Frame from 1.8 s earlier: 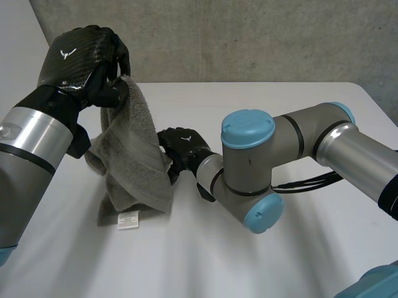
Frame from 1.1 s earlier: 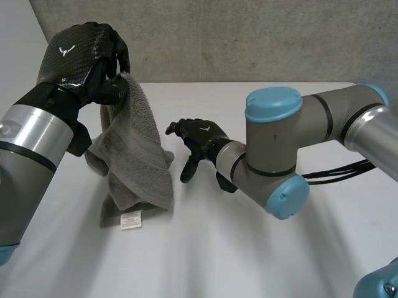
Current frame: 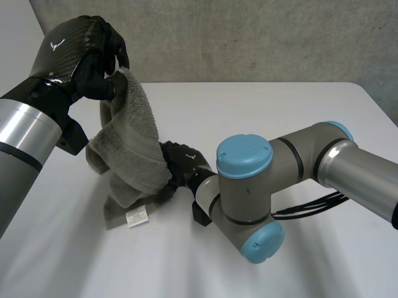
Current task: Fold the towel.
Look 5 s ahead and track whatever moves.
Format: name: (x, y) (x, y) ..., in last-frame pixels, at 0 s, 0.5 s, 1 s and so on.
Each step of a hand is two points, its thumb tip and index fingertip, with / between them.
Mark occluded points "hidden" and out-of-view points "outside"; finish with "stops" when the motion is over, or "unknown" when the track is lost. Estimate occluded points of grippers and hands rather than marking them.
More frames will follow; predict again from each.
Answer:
gray towel: (129, 150) (171, 118) (233, 173) (220, 183) (207, 193) (199, 199) (200, 199) (200, 199) (185, 187) (186, 178) (201, 171)
left robot hand: (115, 91)/(126, 69) (103, 55)/(109, 30) (188, 128)/(192, 110) (177, 144)/(181, 111) (166, 160)/(170, 111) (166, 175)/(171, 120) (181, 190)/(190, 144) (197, 205)/(209, 167) (169, 185)/(177, 161) (153, 179)/(160, 159) (153, 186)/(160, 164)
right robot hand: (158, 201)/(160, 150) (223, 135)/(216, 109) (260, 166)/(241, 143) (272, 169)/(250, 135) (284, 172)/(259, 127) (287, 173)/(262, 127) (278, 174)/(257, 139) (268, 174)/(251, 150) (284, 173)/(266, 141) (282, 161)/(266, 128) (262, 139)/(252, 116)

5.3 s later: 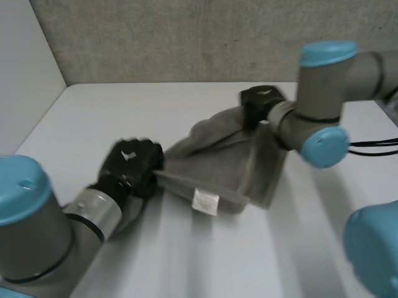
gray towel: (210, 168) (210, 167) (185, 178) (191, 191) (190, 192) (190, 192) (197, 189) (204, 186) (205, 184) (207, 184) (207, 179)
left robot hand: (152, 191)/(160, 168) (105, 157)/(116, 139) (93, 159)/(96, 141) (96, 176)/(101, 126) (100, 209)/(115, 155) (105, 251)/(131, 201) (108, 226)/(130, 184) (112, 201)/(130, 168) (101, 196)/(122, 159) (98, 186)/(116, 156) (92, 167)/(105, 146)
right robot hand: (250, 127)/(243, 109) (288, 170)/(277, 146) (252, 199)/(236, 165) (284, 185)/(256, 139) (304, 182)/(274, 138) (303, 181)/(277, 141) (302, 186)/(276, 146) (301, 190)/(275, 151) (302, 185)/(277, 146) (302, 175)/(284, 152) (310, 155)/(298, 145)

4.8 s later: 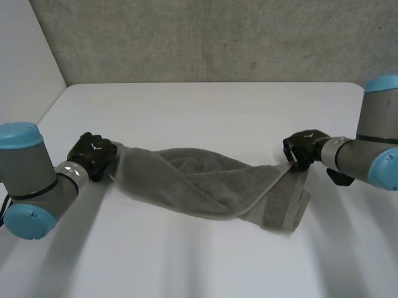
gray towel: (208, 184) (207, 171) (208, 173) (206, 98) (188, 84) (191, 131) (193, 143) (193, 143) (190, 144) (188, 139) (205, 165)
left robot hand: (99, 178)/(113, 156) (80, 152)/(92, 130) (81, 153)/(91, 137) (77, 60)/(84, 44) (75, 75)/(83, 57) (89, 167)/(101, 135) (93, 186)/(109, 146) (110, 177)/(123, 150) (105, 150)/(116, 130) (69, 101)/(78, 80) (83, 154)/(93, 138)
right robot hand: (301, 169)/(290, 159) (323, 133)/(310, 124) (336, 128)/(320, 120) outside (298, 64)/(284, 53) (292, 143)/(276, 133) (289, 173)/(274, 162) (292, 178)/(276, 166) (298, 163)/(283, 151) (350, 90)/(335, 80) (332, 129)/(317, 121)

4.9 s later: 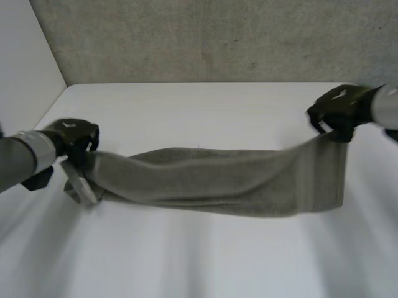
gray towel: (208, 179) (192, 112) (187, 88) (196, 127) (203, 156) (203, 168) (202, 172) (202, 173) (204, 173) (254, 175) (228, 178)
left robot hand: (83, 165)/(93, 149) (84, 111)/(93, 94) (96, 98)/(103, 81) (77, 131)/(86, 113) (64, 142)/(72, 122) (85, 147)/(94, 129) (98, 155)/(107, 125) (95, 170)/(105, 127) (92, 183)/(104, 138) (91, 186)/(102, 139) (93, 187)/(106, 140)
right robot hand: (336, 138)/(321, 131) (316, 92)/(303, 80) (298, 90)/(285, 76) (329, 126)/(316, 114) (372, 142)/(357, 131) (344, 147)/(330, 136) (319, 145)/(303, 117) (320, 176)/(297, 133) (327, 195)/(309, 167) (384, 156)/(376, 137) (224, 173)/(212, 154)

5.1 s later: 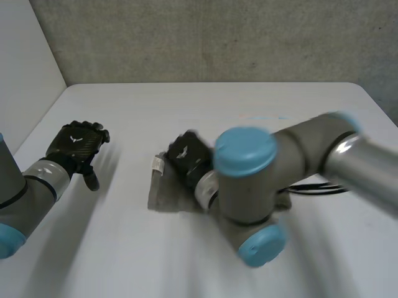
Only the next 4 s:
gray towel: (219, 179) (216, 178) (216, 178) (202, 181) (190, 184) stops
left robot hand: (94, 188)/(107, 140) (104, 184)/(118, 136) (125, 180)/(139, 130) (126, 169)/(139, 117) (132, 165)/(143, 112) (159, 190)/(164, 140) (170, 209)/(171, 163) (154, 195)/(158, 144) (119, 129)/(123, 64)
right robot hand: (180, 180)/(167, 161) (217, 160)/(185, 107) (282, 212)/(264, 178) (216, 218)/(198, 193) (170, 219)/(153, 199) (205, 203)/(191, 163) (218, 200)/(205, 151) (228, 184)/(217, 131) (285, 115)/(278, 47)

